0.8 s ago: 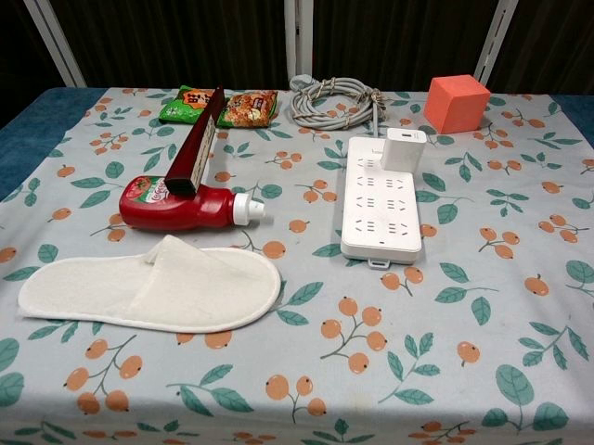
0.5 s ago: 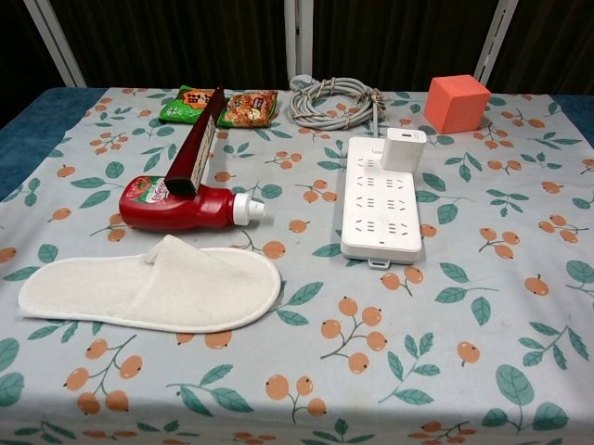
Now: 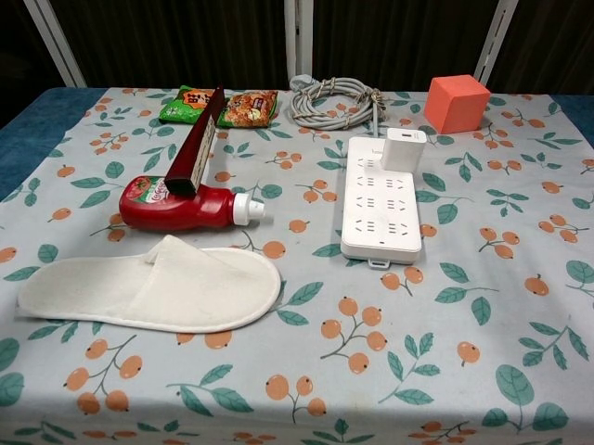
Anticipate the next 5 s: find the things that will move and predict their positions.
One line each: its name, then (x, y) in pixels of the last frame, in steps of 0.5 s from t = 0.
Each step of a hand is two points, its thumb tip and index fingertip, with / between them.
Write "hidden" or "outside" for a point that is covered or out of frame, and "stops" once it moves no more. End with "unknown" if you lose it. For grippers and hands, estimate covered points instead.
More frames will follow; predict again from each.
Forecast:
white charger plug: (403, 150) (403, 150) (403, 150) (403, 150) (403, 150) (403, 149) (403, 148) (406, 149) (409, 150) (429, 140) (472, 144)
left robot hand: outside (250, 259)/(344, 172) (282, 270)/(371, 193) (310, 279)/(391, 211) (318, 279)/(387, 215) (319, 278)/(386, 213) (317, 277)/(386, 208) (314, 275)/(383, 203) (313, 273)/(380, 202) (304, 253)/(370, 177) (224, 189)/(278, 99)
right robot hand: outside (463, 132)/(436, 91) (435, 151)/(412, 112) (410, 166)/(390, 133) (402, 166)/(378, 149) (399, 162)/(379, 149) (398, 160)/(379, 145) (402, 160)/(382, 144) (406, 159)/(387, 142) (426, 148)/(406, 131) (466, 146)/(446, 111)

